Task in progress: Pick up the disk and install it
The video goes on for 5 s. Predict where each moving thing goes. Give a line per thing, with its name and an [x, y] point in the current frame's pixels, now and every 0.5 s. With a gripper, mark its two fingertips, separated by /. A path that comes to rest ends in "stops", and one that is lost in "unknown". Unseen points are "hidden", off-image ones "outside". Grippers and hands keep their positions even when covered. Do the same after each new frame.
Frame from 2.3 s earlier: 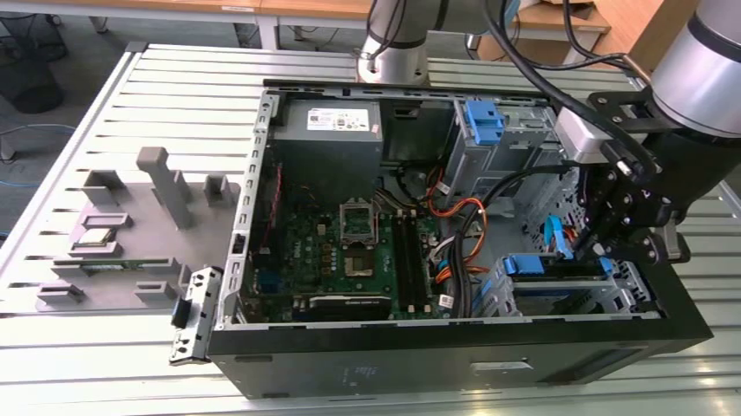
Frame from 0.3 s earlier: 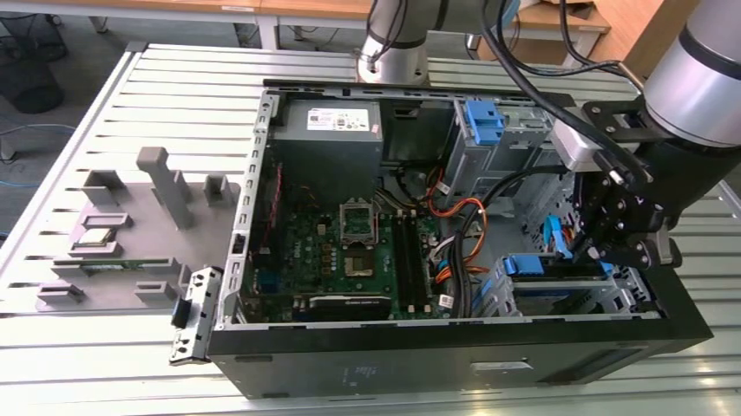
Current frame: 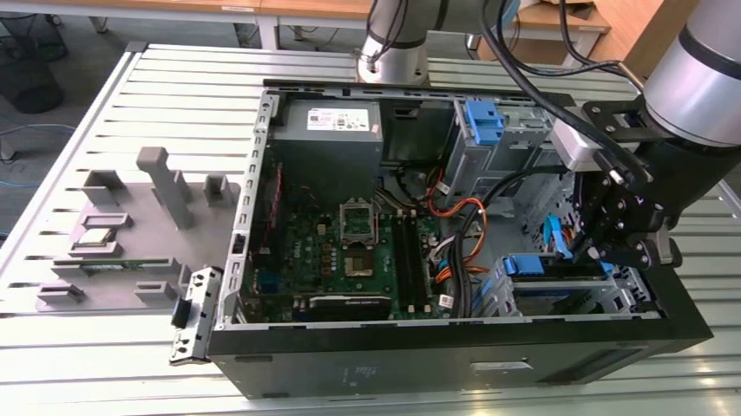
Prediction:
gripper: [583, 253]/[586, 258] [583, 253]/[586, 258] [582, 252]/[586, 259] [581, 250]/[587, 262] [584, 247]/[590, 259] [589, 241]/[595, 253] [589, 240]/[596, 253] [581, 241]/[588, 253] [578, 241]/[584, 253] stops

